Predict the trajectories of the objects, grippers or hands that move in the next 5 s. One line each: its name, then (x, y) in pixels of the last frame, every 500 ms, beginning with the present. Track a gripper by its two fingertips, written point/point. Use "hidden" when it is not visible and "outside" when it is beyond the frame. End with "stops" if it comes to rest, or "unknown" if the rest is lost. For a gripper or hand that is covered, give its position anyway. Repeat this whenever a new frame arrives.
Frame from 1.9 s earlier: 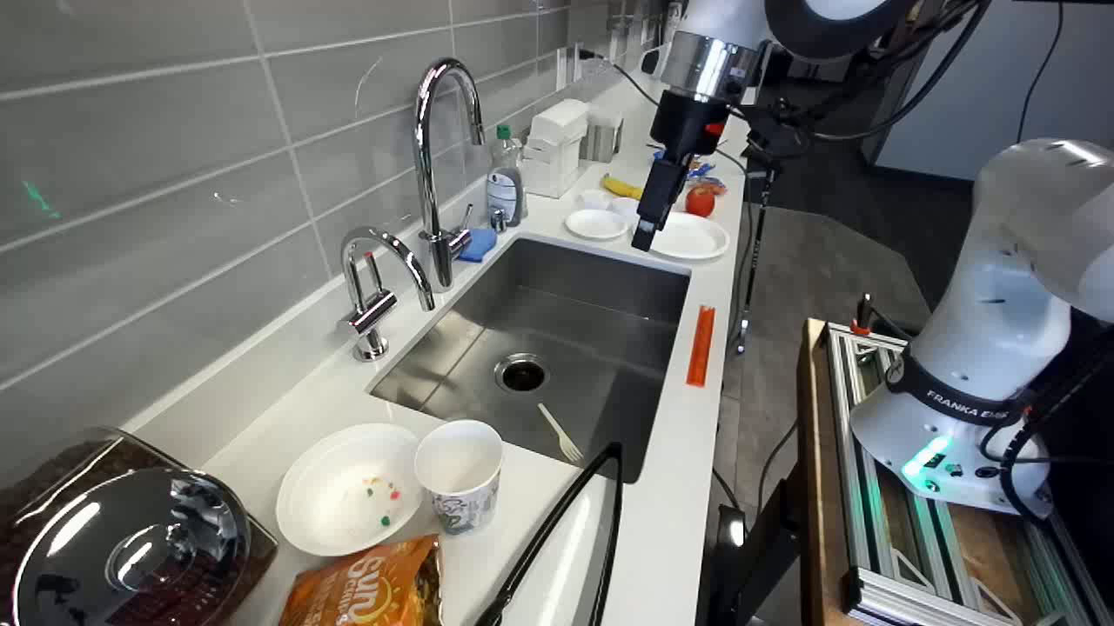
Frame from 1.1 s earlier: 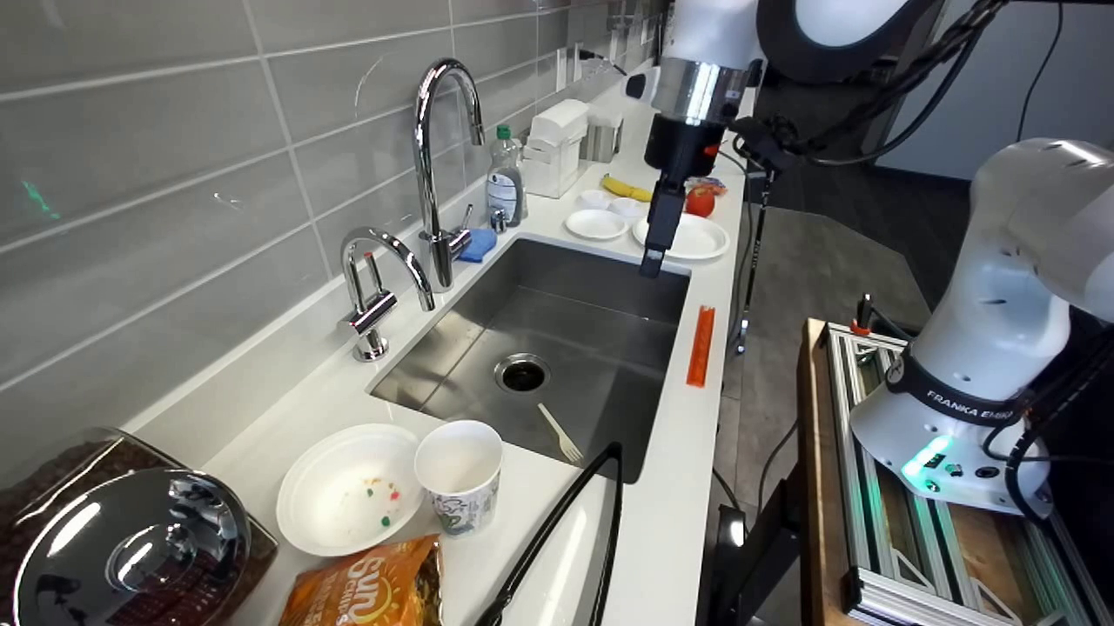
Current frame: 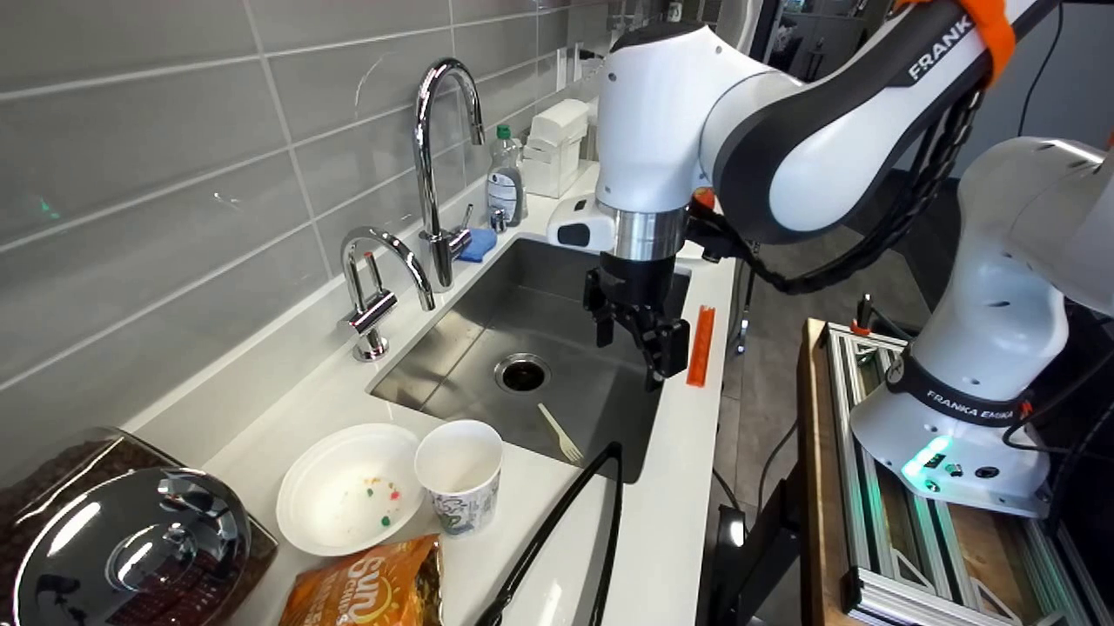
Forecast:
black two-finger robot gripper: (602, 344)/(651, 389) (598, 355)/(656, 396) (593, 370)/(659, 406) (587, 407)/(658, 442) (580, 439)/(654, 472) (570, 457)/(644, 490) (559, 475)/(634, 508) (549, 483)/(624, 516) (545, 491)/(620, 524) (546, 496)/(621, 529) (547, 502)/(615, 531)

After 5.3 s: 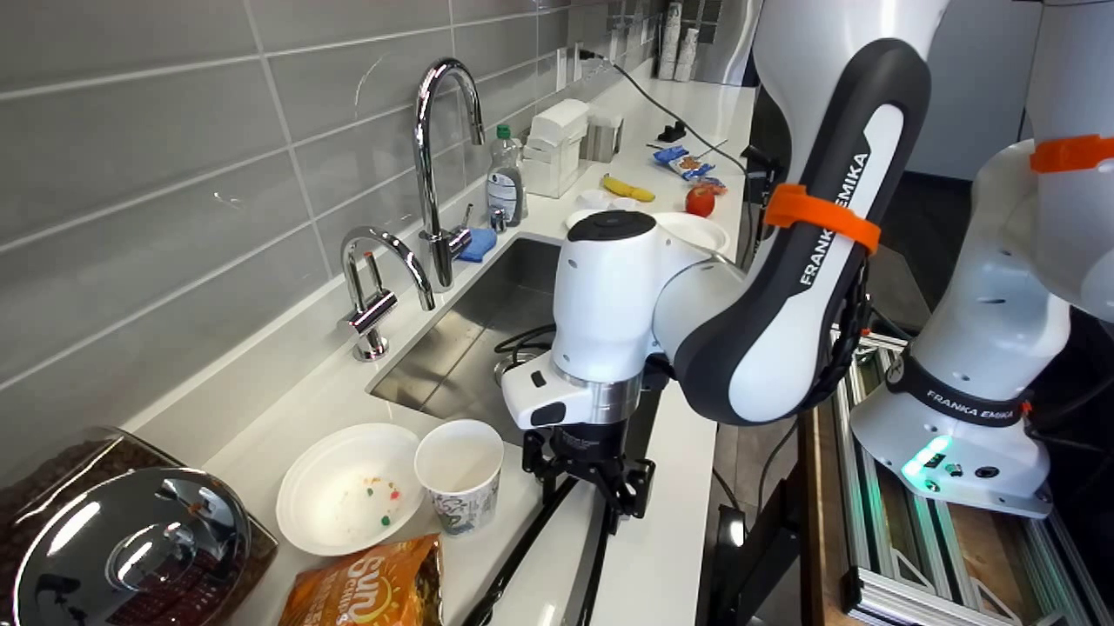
black kitchen tongs: (547, 581) (539, 579) (538, 577) (549, 576) (562, 573) (572, 569) (577, 565) (579, 563) (555, 563) (532, 589) (528, 607)
black two-finger robot gripper: (547, 504)/(611, 532) (554, 508)/(592, 527) (559, 506)/(587, 519) (567, 504)/(596, 516) (580, 496)/(611, 507) (586, 483)/(620, 494) (588, 475)/(625, 487) (590, 469)/(627, 482) (569, 458)/(608, 472) (547, 467)/(589, 481) (539, 483)/(584, 498)

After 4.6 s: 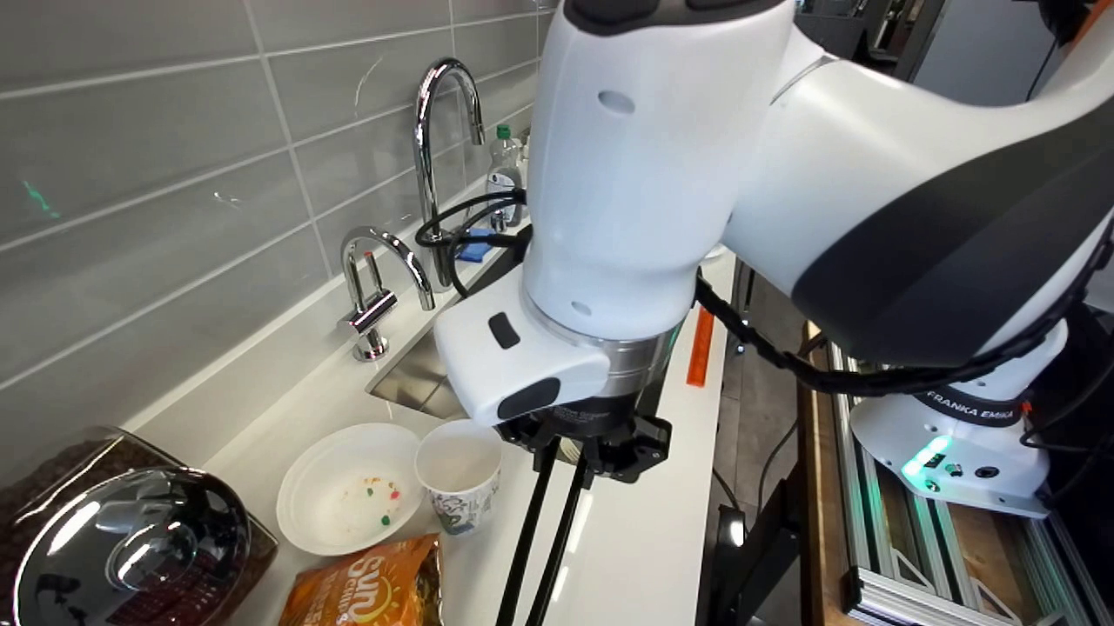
black kitchen tongs: (529, 600) (528, 608) (528, 617) (524, 624) (508, 624) hidden (456, 609) stops
black two-finger robot gripper: (543, 473)/(587, 487) (537, 486)/(583, 501) (531, 502)/(578, 517) (517, 536)/(564, 550) (484, 551)/(534, 565) (458, 544)/(509, 556) (443, 531)/(496, 541) stops

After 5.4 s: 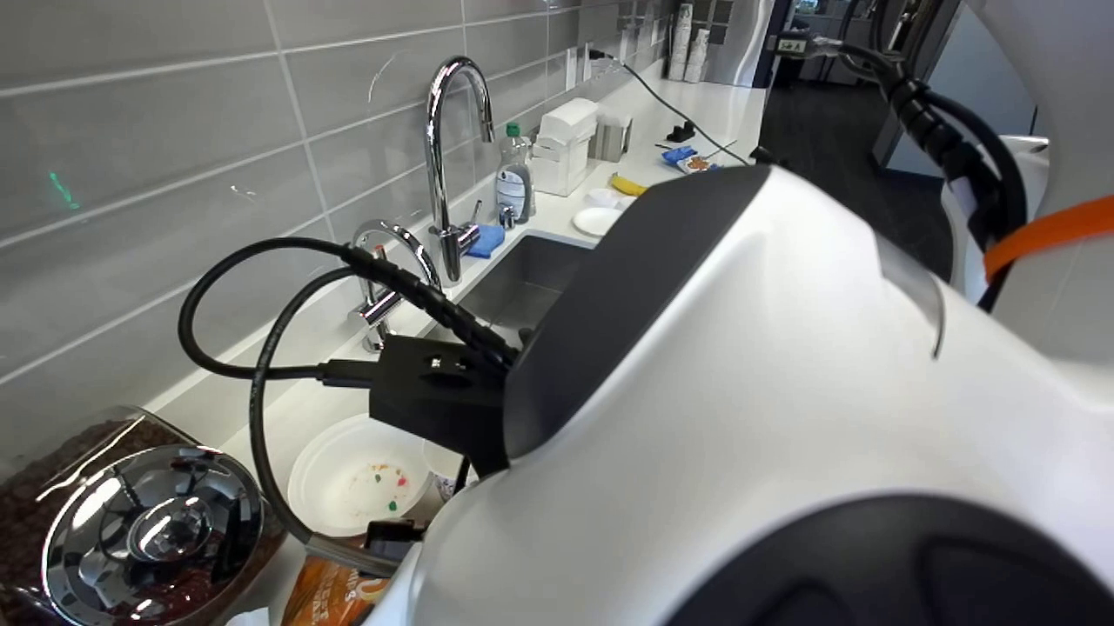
black kitchen tongs: (447, 612) (454, 609) hidden hidden hidden hidden hidden hidden hidden (484, 504) (479, 503)
black two-finger robot gripper: (433, 530)/(486, 541) (440, 524)/(492, 534) (441, 519)/(493, 529) (442, 513)/(494, 524) (432, 491)/(484, 503) (420, 468)/(473, 481) (409, 445)/(461, 459) (417, 462)/(469, 476) (420, 465)/(472, 479) (457, 427)/(509, 439) (470, 410)/(522, 420)

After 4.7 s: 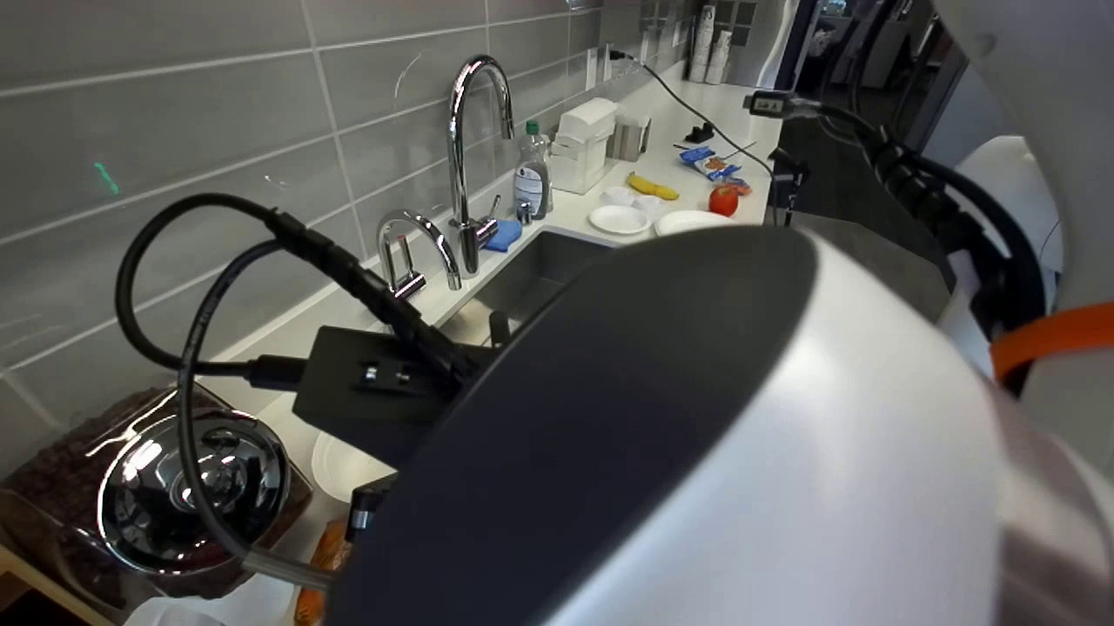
black kitchen tongs: (484, 504) (476, 503) (468, 502) (460, 502) (452, 504) (444, 507) (438, 507) (433, 509) (429, 512) (428, 517) (428, 521)
black two-finger robot gripper: (473, 410)/(526, 421) (468, 410)/(520, 420) (463, 409)/(515, 419) (456, 410)/(508, 420) (446, 414)/(499, 422) (436, 417)/(489, 425) (430, 418)/(483, 425) (426, 423)/(478, 428) (422, 428)/(474, 432) (420, 435)/(473, 437) (418, 440)/(472, 441)

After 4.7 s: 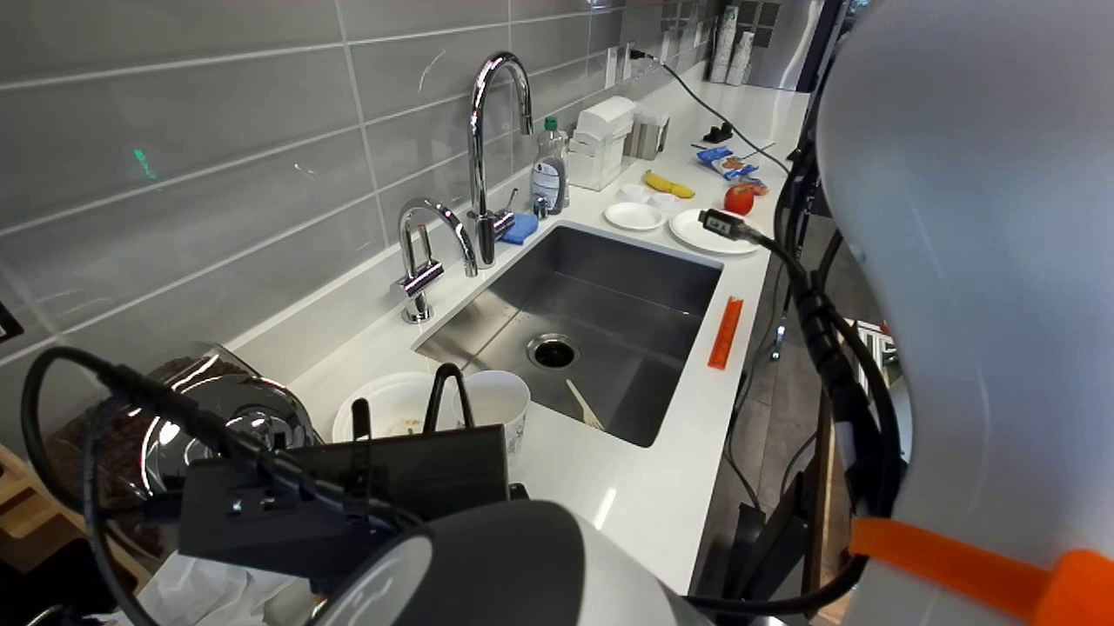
black kitchen tongs: (428, 520) (427, 522) (427, 525) (423, 521) (411, 510) (393, 490) hidden (305, 496) (361, 454) (467, 377) (532, 321)
black two-finger robot gripper: (420, 438)/(473, 440) (417, 441)/(470, 442) (415, 445)/(467, 443) (411, 441)/(462, 439) (400, 429)/(451, 429) (389, 404)/(439, 409) (384, 376)/(433, 387) (409, 352)/(451, 373) (467, 328)/(500, 354) (536, 300)/(563, 327) (579, 273)/(601, 301)

